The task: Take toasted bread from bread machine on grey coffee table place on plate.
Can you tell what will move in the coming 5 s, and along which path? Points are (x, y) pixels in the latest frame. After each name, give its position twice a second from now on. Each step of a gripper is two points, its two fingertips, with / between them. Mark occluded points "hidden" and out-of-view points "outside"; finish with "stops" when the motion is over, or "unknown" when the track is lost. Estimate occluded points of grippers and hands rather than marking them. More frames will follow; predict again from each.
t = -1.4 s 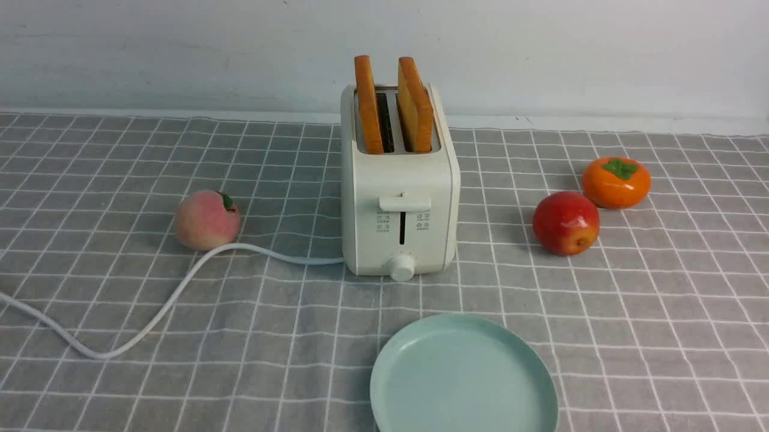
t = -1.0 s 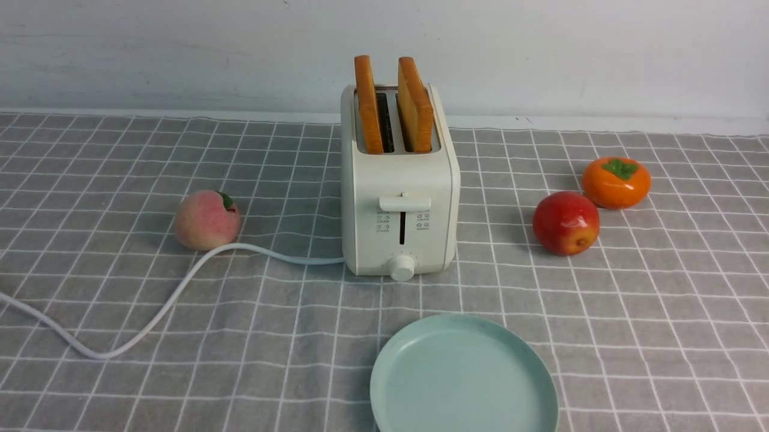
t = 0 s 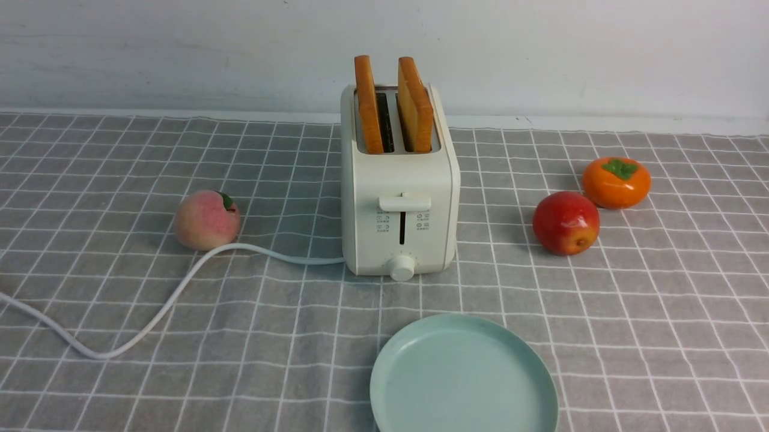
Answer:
toasted bread slice: (416, 125) (416, 125) (416, 125) (416, 125) (416, 125) (416, 125) (414, 116) (407, 71) (541, 51) (493, 286) (470, 359)
robot's left gripper: outside outside outside outside outside outside/(21, 267) (99, 247)/(129, 240) (162, 243)/(190, 239) (177, 228)/(204, 223) (183, 209)/(210, 202) (189, 212)/(215, 204)
robot's right gripper: outside outside outside outside (761, 134)/outside (484, 113)/(512, 114) (405, 102)/(445, 104) (414, 89)/(422, 89) outside (512, 303)/(520, 307) (463, 333)/(487, 349)

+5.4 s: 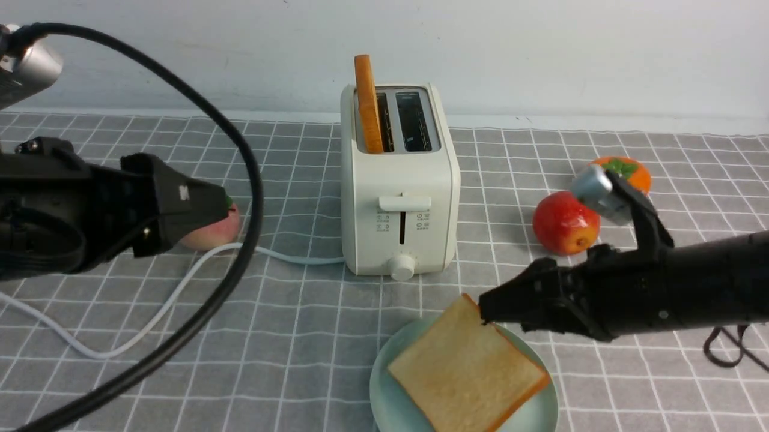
toasted bread slice: (370, 124) (370, 124) (370, 124) (368, 121) (370, 135) (451, 262) (483, 350) (466, 358) (461, 364) (457, 368) (457, 368)
robot's left gripper: (180, 217)/(224, 207) (245, 115)/(310, 101) (328, 100)/(387, 96) (358, 113)/(377, 111) outside (454, 295)/(463, 294) (443, 304)/(480, 292) (318, 185)/(386, 174) (165, 283)/(193, 281) outside outside
robot's right gripper: (476, 315)/(510, 322) (559, 220)/(604, 216) (660, 233)/(711, 211) (679, 258)/(730, 230) (683, 259)/(735, 230) (684, 259)/(736, 230) (686, 282)/(738, 256) (718, 310)/outside outside outside outside

